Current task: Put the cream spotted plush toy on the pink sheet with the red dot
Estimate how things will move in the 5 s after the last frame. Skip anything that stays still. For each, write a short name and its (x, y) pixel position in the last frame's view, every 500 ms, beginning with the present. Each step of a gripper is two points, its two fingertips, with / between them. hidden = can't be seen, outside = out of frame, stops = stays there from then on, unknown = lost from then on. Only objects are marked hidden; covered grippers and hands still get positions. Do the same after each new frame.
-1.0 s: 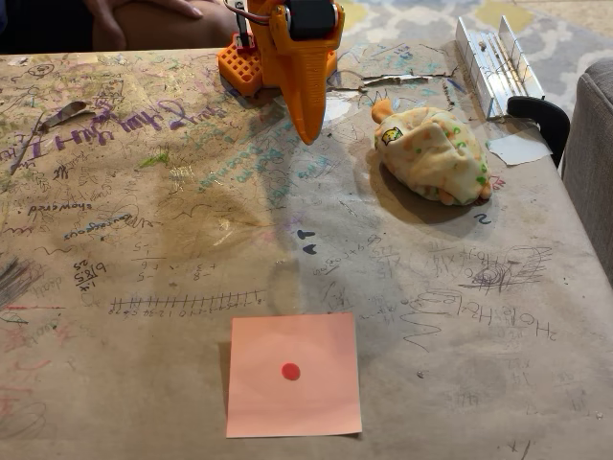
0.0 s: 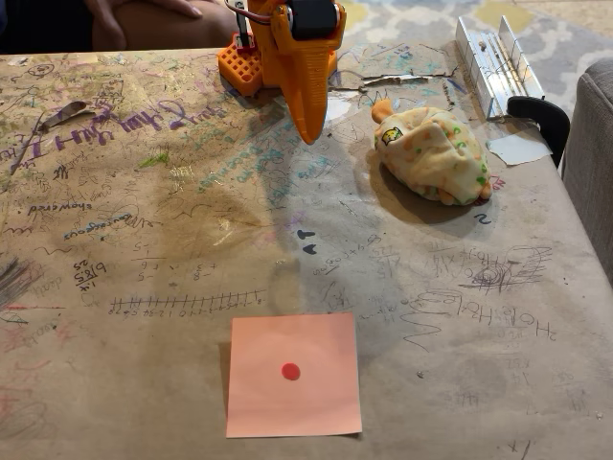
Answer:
cream spotted plush toy: (432, 155) (432, 155) (432, 155) (441, 156) (432, 157) (377, 123) (322, 4) hidden (297, 344) (323, 359) (323, 359)
gripper: (322, 153)/(322, 153) (365, 104)/(387, 100) (378, 128)/(426, 130) (415, 150)/(461, 148) (409, 156)/(419, 156) (385, 83)/(386, 83) outside outside (284, 122)/(305, 136) (386, 54)/(388, 52) (329, 154)/(329, 154)

